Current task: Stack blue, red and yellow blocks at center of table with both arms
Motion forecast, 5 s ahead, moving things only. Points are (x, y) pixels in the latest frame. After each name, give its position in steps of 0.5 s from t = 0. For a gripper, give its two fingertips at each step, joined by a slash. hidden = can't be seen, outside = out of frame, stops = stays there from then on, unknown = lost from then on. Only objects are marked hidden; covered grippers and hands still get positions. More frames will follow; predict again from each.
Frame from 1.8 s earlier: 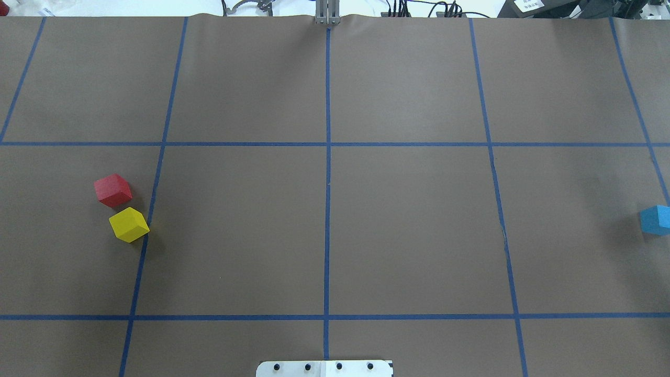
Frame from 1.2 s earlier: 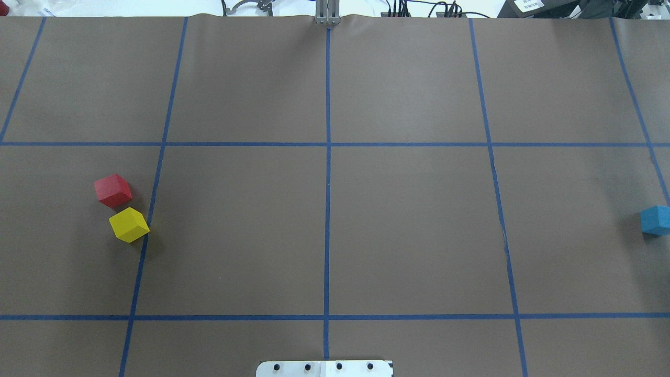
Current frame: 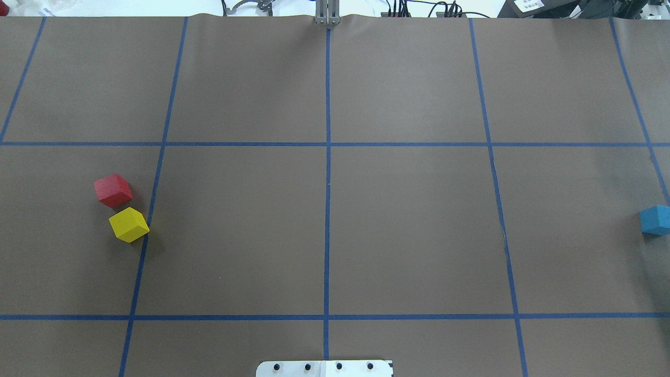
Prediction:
blue block: (656, 220) (656, 220) (656, 220) (654, 219) (635, 208) (565, 163) (476, 142) (391, 153) (356, 169) (327, 183) (327, 184)
robot's right gripper: outside (659, 208)/outside (649, 217)/outside (645, 220)/outside (628, 213)/(649, 214) (559, 161)/(577, 158) (461, 137)/(480, 135) (363, 156)/(384, 158) (321, 174)/(342, 175) (315, 183)/(337, 183) (307, 167)/(345, 170)

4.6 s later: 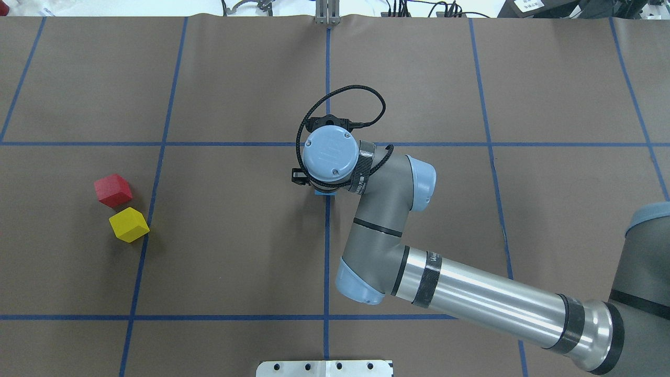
red block: (113, 191) (113, 191) (113, 191) (113, 191) (113, 191) (113, 191) (113, 191) (113, 191) (113, 191) (114, 187) (124, 161)
robot's left gripper: outside outside outside (50, 97)/(81, 111) (100, 149)/(124, 170) (93, 173)/(113, 200) (106, 170)/(122, 198) (110, 167)/(124, 197) (107, 171)/(120, 200) (109, 178)/(119, 198) (117, 157)/(127, 172)
robot's right gripper: (315, 182)/(337, 183) (308, 162)/(347, 165) (366, 107)/(407, 112) (471, 71)/(514, 69) (581, 85)/(622, 73) (645, 109)/outside (656, 111)/outside stops

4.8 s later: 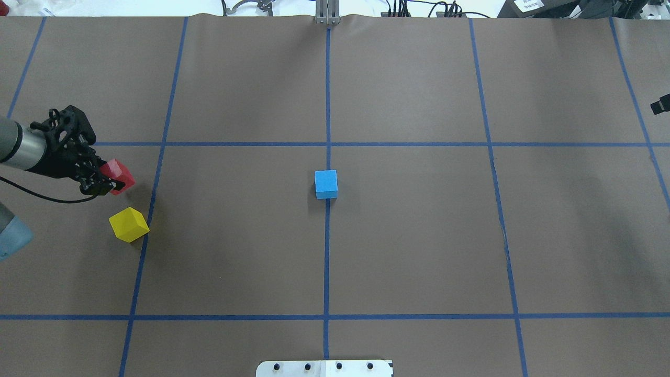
red block: (116, 177) (141, 126) (229, 132) (310, 165) (323, 173) (330, 177) (329, 175) stops
robot's left gripper: (114, 172)/(123, 188) (132, 121)/(149, 130) (214, 122)/(237, 123) (298, 164)/(323, 162) (322, 178)/(346, 176) (319, 178)/(342, 176) (317, 176)/(340, 174) stops
robot's right gripper: (655, 110)/outside (665, 116)/outside outside outside stops

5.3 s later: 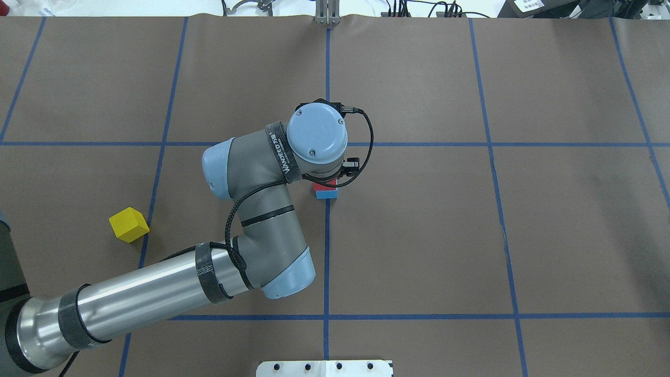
yellow block: (129, 224) (129, 224) (129, 224) (129, 224) (129, 224) (129, 224) (130, 224) (137, 223) (169, 204) (234, 179) (296, 165)
robot's left gripper: (312, 175)/(336, 175) (306, 169)/(347, 170) (218, 141)/(256, 157) (129, 156)/(152, 185) (100, 188)/(119, 216) (115, 200)/(134, 226) (122, 209)/(139, 235) (131, 215)/(142, 232) (159, 195)/(173, 207) (223, 156)/(245, 161) (287, 160)/(312, 162)

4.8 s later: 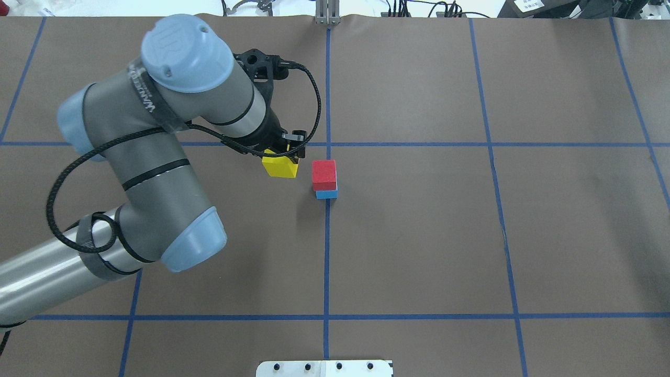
yellow block: (280, 161) (324, 171) (326, 173) (324, 169) stops
robot's left gripper: (269, 157)/(294, 159) (314, 169)/(340, 169) (315, 171)/(340, 171) (311, 167)/(336, 167) (310, 166)/(334, 166) (310, 165)/(334, 165) (312, 165)/(336, 164) (303, 160)/(345, 160) (248, 123)/(295, 132) (36, 46)/(79, 70) outside

